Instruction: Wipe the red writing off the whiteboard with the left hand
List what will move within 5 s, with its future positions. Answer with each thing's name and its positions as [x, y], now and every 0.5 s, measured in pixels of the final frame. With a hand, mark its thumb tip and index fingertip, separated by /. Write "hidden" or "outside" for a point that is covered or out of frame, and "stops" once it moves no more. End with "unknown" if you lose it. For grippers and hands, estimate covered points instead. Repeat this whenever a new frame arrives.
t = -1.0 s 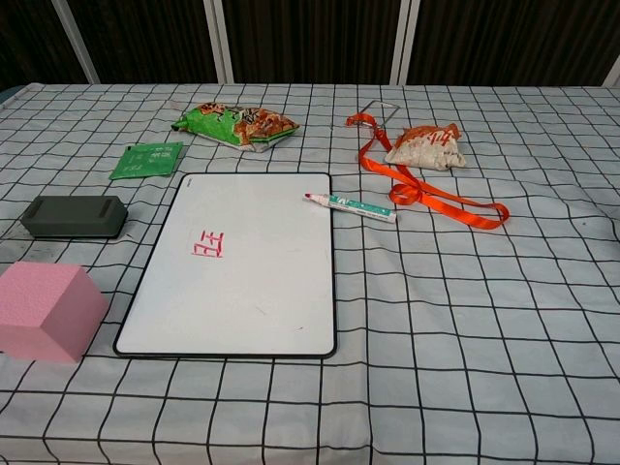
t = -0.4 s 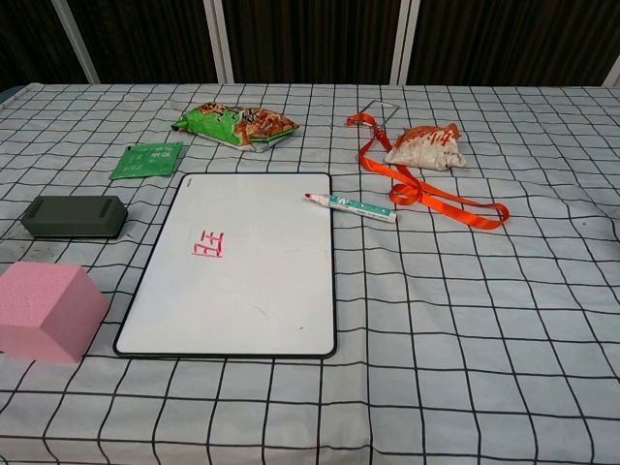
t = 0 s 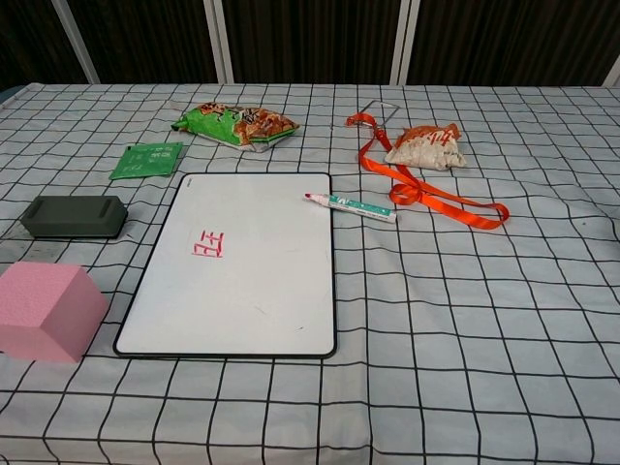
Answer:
dark grey whiteboard eraser: [75, 216] [75, 216] [75, 216] [75, 216] [75, 216] [74, 216] [73, 215] [79, 203] [141, 173] [192, 201] [205, 211]
left robot hand: outside outside [18, 215]/[55, 143] [34, 230]/[69, 172] [52, 233]/[77, 189] [65, 233]/[81, 197] [63, 229]/[78, 197] [70, 215]/[83, 184] [129, 185]/[144, 153] [181, 212]/[198, 181] [193, 223]/[210, 191]

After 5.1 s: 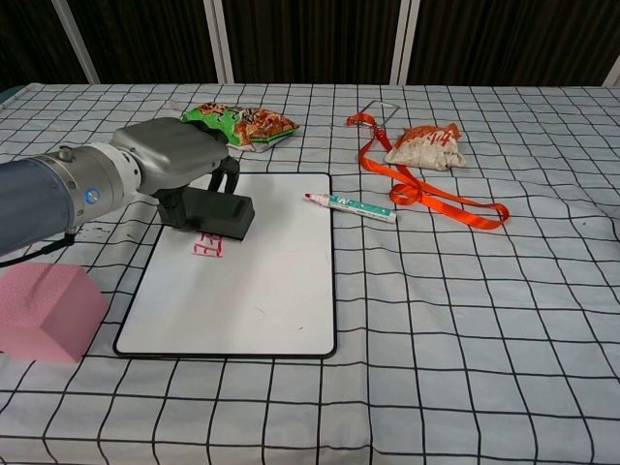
dark grey whiteboard eraser: [206, 212] [213, 220] [208, 236] [196, 252] [206, 238] [209, 219] [204, 190] [138, 165] [65, 180] [53, 208] [59, 218]
pink foam cube: [45, 311] [45, 311] [42, 311] [32, 314] stops
left robot hand: [194, 224]/[211, 192] [201, 233]/[219, 199] [195, 251]/[215, 214] [181, 268]/[206, 231] [193, 255]/[216, 217] [199, 235]/[218, 199] [195, 206]/[212, 170] [126, 183]/[146, 144] [49, 198]/[73, 160] [42, 229]/[65, 189] [44, 229]/[81, 167]

